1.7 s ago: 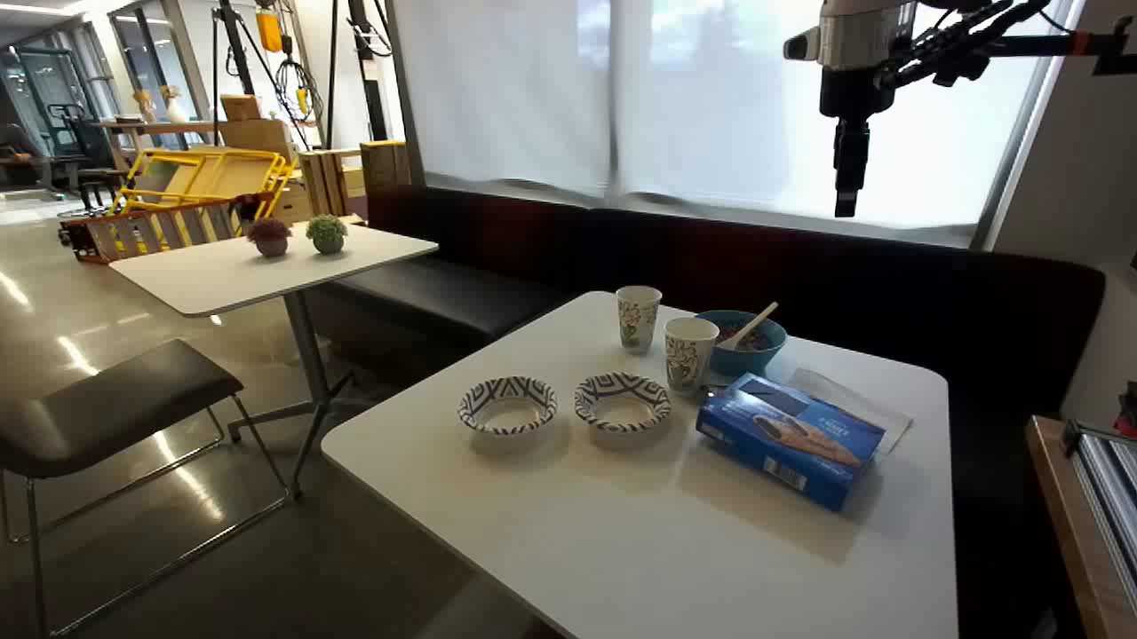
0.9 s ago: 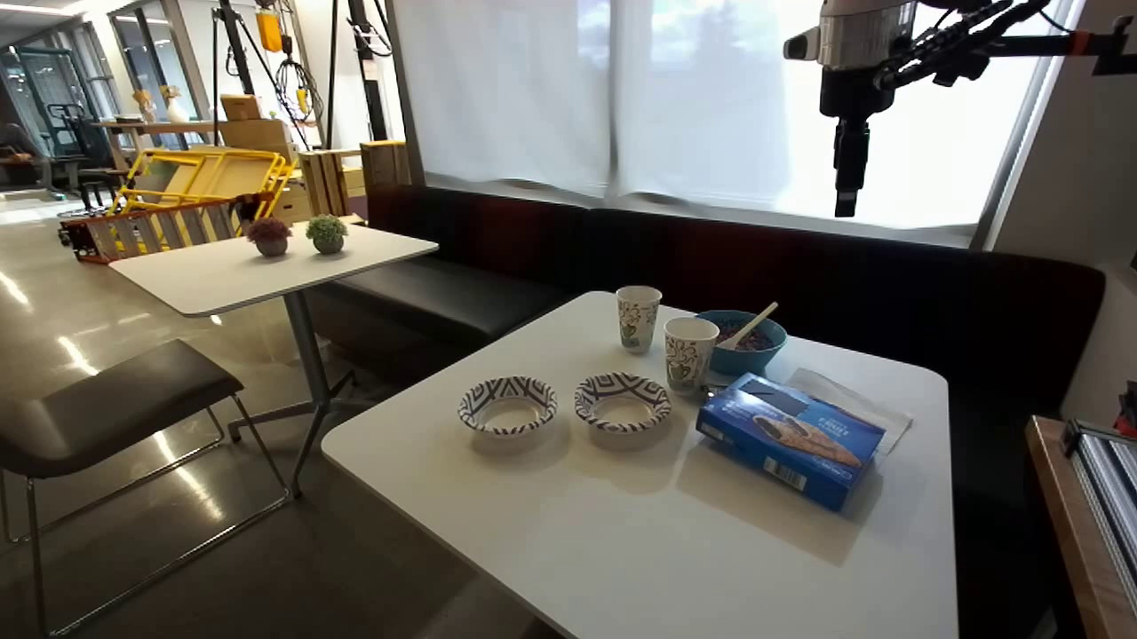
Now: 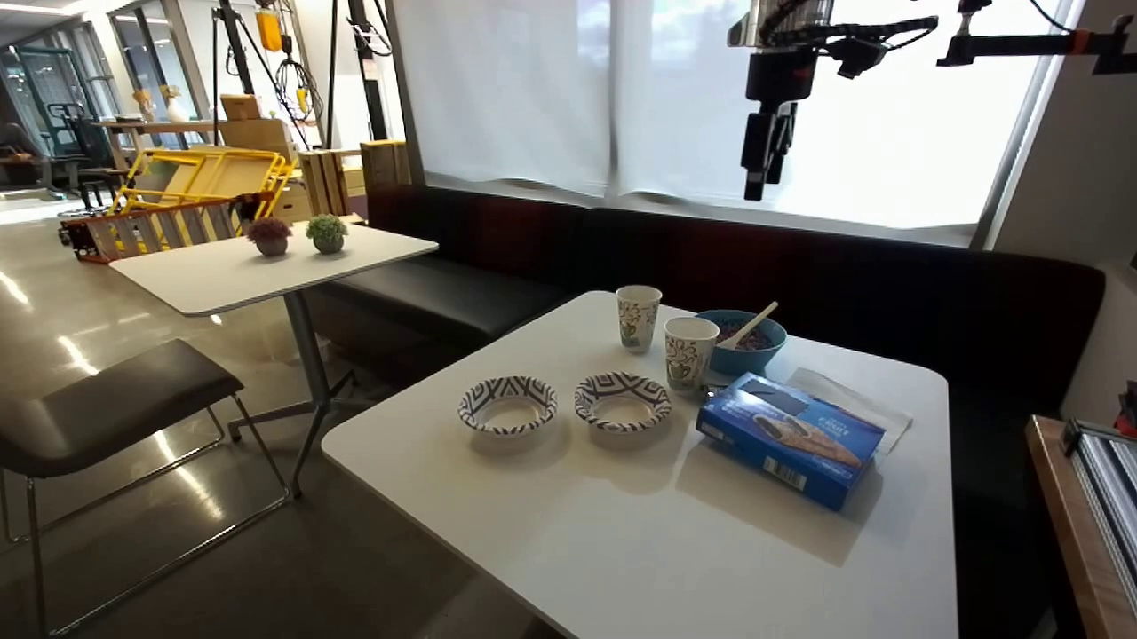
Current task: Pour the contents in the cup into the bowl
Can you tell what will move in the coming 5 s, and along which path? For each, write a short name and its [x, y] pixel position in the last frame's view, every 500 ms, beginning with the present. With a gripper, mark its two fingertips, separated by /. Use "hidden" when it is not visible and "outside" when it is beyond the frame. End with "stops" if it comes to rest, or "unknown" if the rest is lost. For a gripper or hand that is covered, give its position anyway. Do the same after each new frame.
gripper: [773, 184]/[757, 200] [698, 201]/[667, 208] [669, 235]/[633, 241] [661, 257]/[625, 265] [661, 254]/[624, 262] [656, 268]/[619, 277] [651, 285]/[615, 295] [648, 296]/[613, 307] [643, 304]/[617, 312] [636, 307]/[618, 312] [629, 309]/[623, 311]

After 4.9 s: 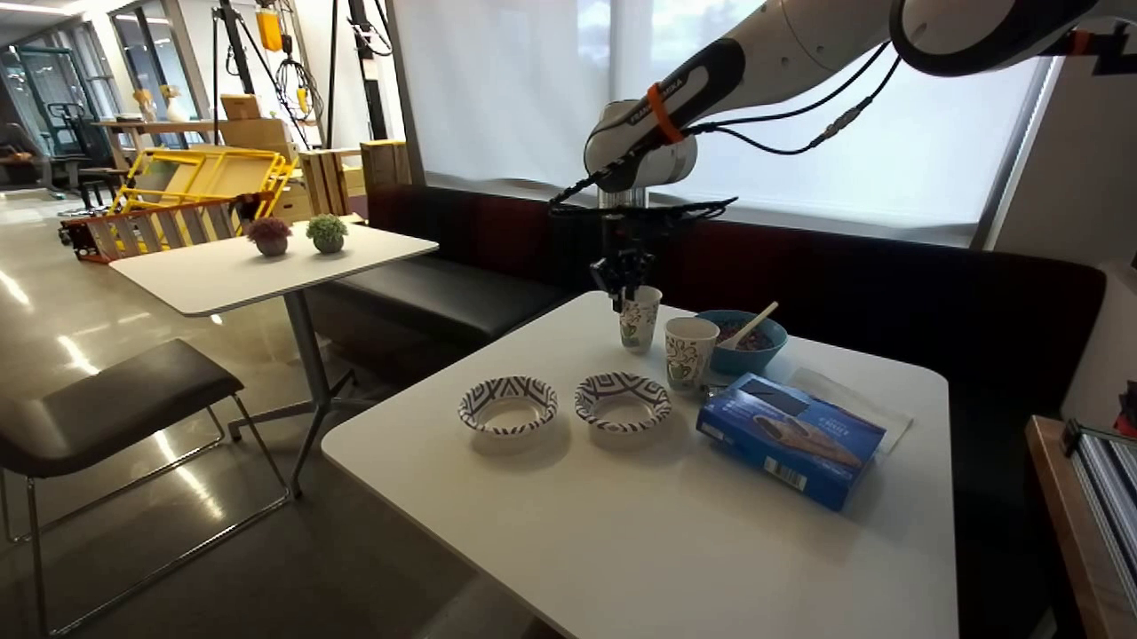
patterned paper cup: [640, 319] [631, 313] [622, 306] [609, 300] [586, 301] [574, 308] [562, 313] [540, 318] [506, 324] [492, 333] [492, 349]
gripper: [632, 307]/[620, 311] [627, 306]/[626, 307] [618, 300]/[617, 300] [598, 287]/[597, 287] [572, 291]/[571, 292] [559, 307]/[558, 309] [558, 305]/[557, 306] [530, 310]/[529, 312] [499, 311]/[498, 312] [493, 315]/[492, 315] [501, 333]/[500, 332]

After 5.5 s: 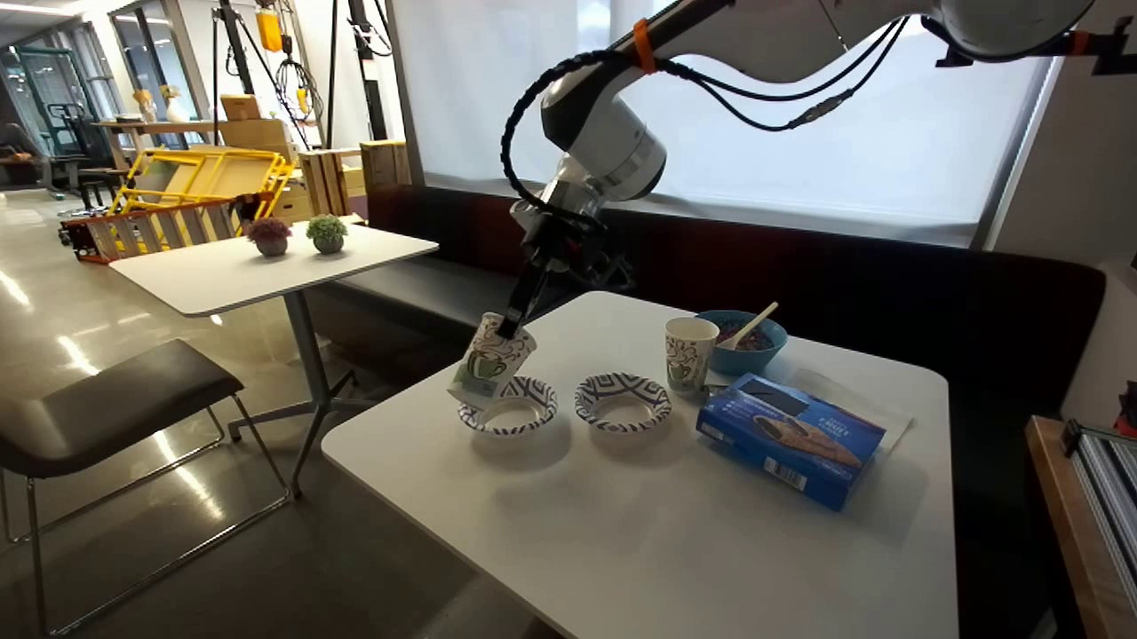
patterned paper cup: [490, 360] [488, 373] [485, 384] [482, 386] [481, 387] [478, 377] [480, 362] stops
gripper: [507, 340]/[507, 340] [507, 346]/[508, 346] [504, 366]/[504, 366] [505, 367]/[506, 367] [507, 365]/[508, 365] [502, 357]/[503, 356] [507, 340]/[508, 339] [517, 344]/[518, 343] [516, 352]/[517, 351] [519, 348]/[520, 346] [519, 343]/[521, 342]

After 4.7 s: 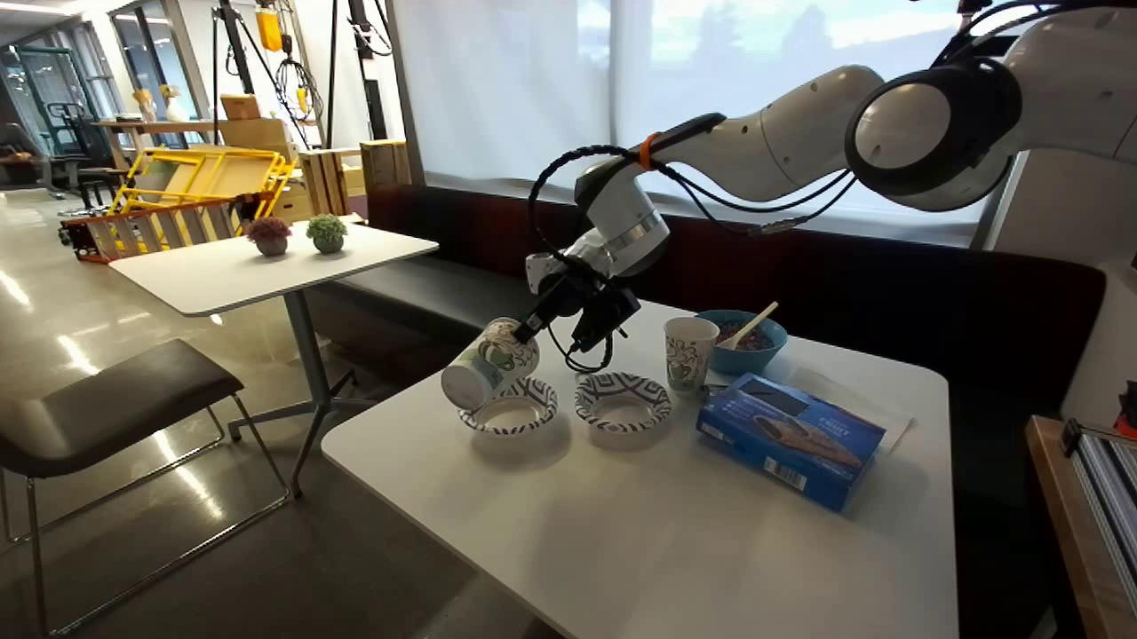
patterned paper cup: [490, 364] [487, 362] [485, 360] [483, 356] [481, 351] [478, 346] [473, 336] [468, 324] stops
gripper: [521, 345]/[522, 344] [518, 343]/[519, 342] [516, 341]/[517, 340] [516, 338]/[517, 337] [514, 336]/[515, 334] [512, 332]/[513, 331] [506, 322]/[507, 321] [502, 312]/[503, 310] [501, 310]/[503, 309] [509, 308]/[510, 306] [515, 308]/[516, 306]

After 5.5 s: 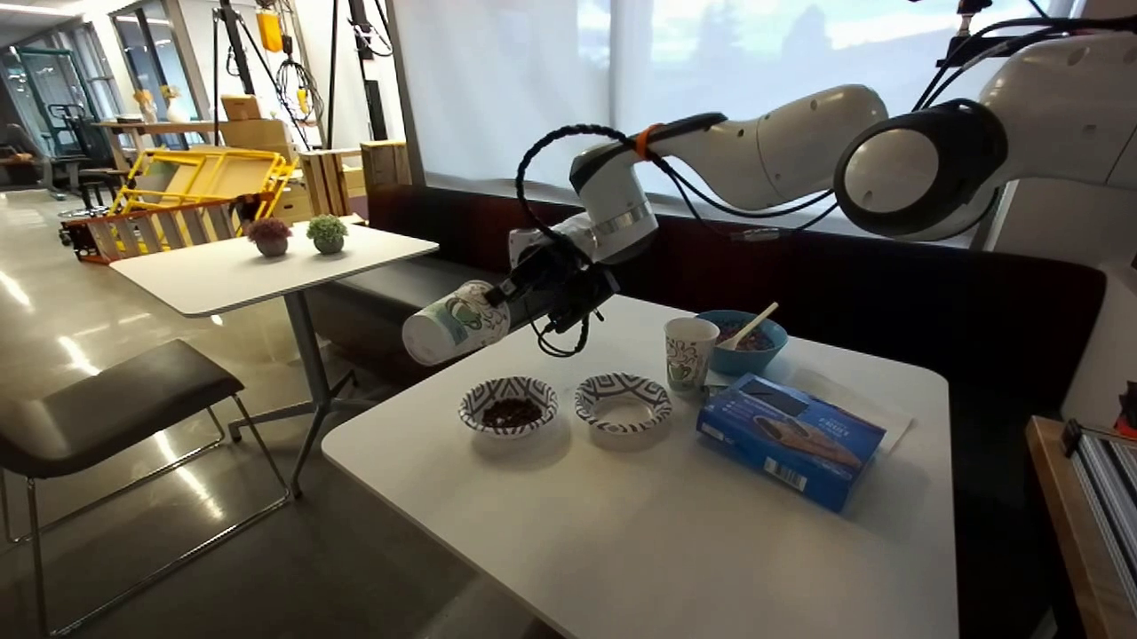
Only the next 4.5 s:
patterned paper cup: [457, 323] [424, 299] [441, 307] [459, 307] [473, 305] [498, 300] [535, 296] [571, 304] [580, 313] [581, 316]
gripper: [490, 307]/[492, 306] [452, 281]/[453, 280] [460, 293]/[460, 293] [476, 296]/[476, 296] [478, 294]/[478, 294] [499, 288]/[498, 288] [537, 290]/[536, 290] [569, 299]/[569, 301] [578, 305]/[576, 309] [569, 277]/[558, 294]

